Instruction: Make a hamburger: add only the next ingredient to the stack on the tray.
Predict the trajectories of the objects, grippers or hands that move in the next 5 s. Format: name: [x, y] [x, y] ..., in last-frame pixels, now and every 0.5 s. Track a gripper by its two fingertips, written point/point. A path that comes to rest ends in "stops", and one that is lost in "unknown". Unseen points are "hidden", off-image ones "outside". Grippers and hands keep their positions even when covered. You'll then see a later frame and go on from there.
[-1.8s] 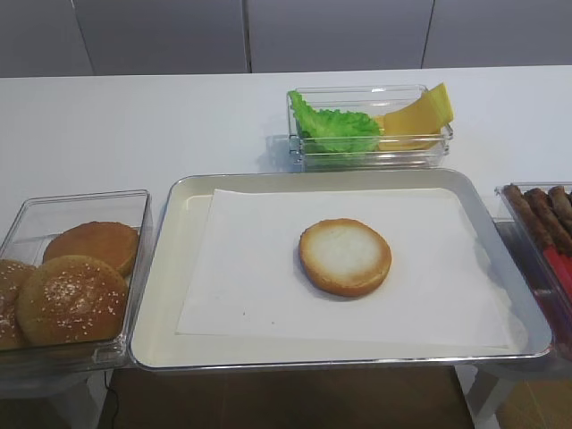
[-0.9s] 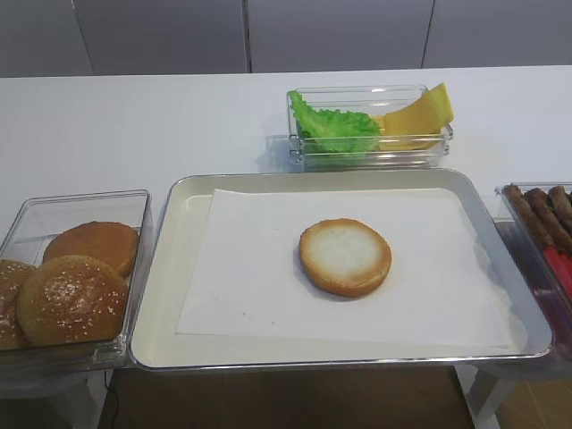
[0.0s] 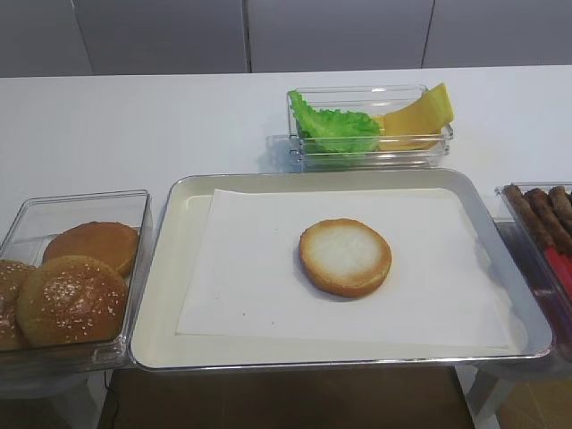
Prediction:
green lettuce leaf: [324, 122] [324, 122] [324, 122] [324, 122] [324, 122] [324, 122] [324, 123] [322, 121] [315, 112] [312, 95] [346, 139]
black robot gripper: outside outside outside [511, 62]/[548, 68] [389, 26]/[431, 35] [301, 68]/[338, 72] [282, 103]/[313, 104] [289, 108]/[306, 110] [296, 94]/[299, 97] [310, 70]/[314, 74] [343, 113]/[347, 118]

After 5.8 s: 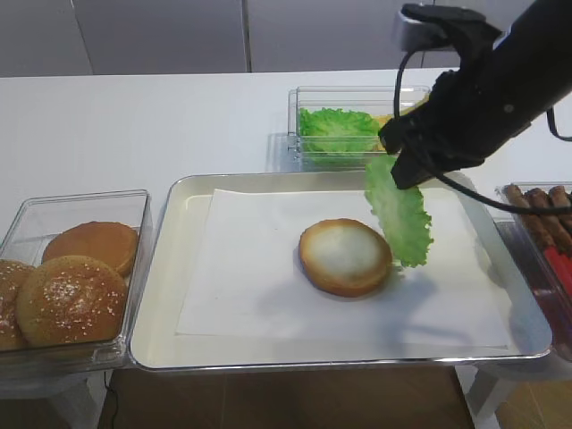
green lettuce leaf: [399, 211] [388, 220] [372, 214] [370, 215] [357, 248] stops
black robot gripper: [395, 182]/[400, 188] [382, 197]/[387, 202] [363, 190]/[367, 196] [361, 193]/[366, 198] [351, 207]/[391, 206] [427, 191]/[477, 182] [518, 166]/[570, 159] outside outside outside outside

